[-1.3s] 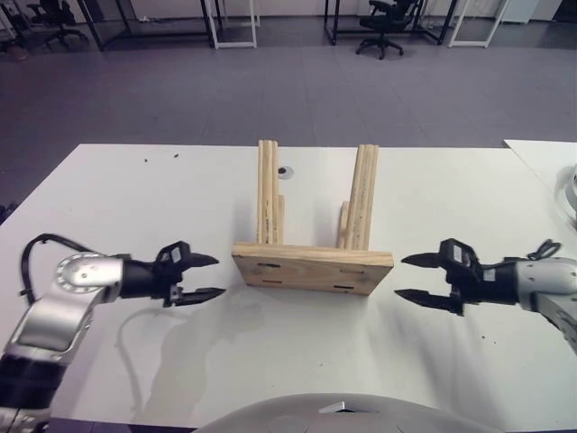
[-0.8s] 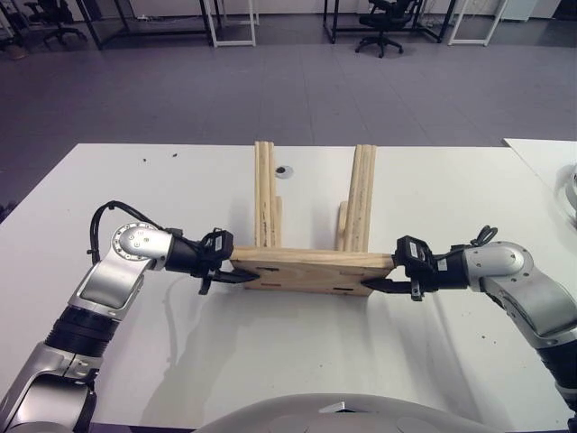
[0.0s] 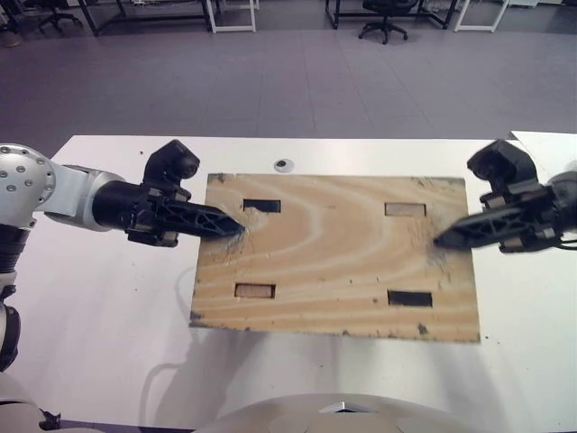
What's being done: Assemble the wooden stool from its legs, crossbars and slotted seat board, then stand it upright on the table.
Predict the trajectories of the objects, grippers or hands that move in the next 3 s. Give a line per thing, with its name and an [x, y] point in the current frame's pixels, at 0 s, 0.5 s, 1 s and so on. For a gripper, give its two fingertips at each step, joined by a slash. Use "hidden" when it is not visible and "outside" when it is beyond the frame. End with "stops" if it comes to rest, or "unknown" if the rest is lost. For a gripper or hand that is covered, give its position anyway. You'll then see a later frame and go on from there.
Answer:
left gripper: [239, 240]/[244, 229] [248, 219]/[256, 208] [218, 198]/[228, 183] [164, 189]/[188, 179] [164, 194]/[209, 199] [167, 191]/[212, 196] [170, 188]/[215, 191]
right gripper: [435, 252]/[433, 242] [417, 247]/[413, 236] [433, 227]/[431, 211] [459, 202]/[481, 187] [435, 197]/[483, 194] [430, 181]/[478, 178] [428, 170]/[478, 169]

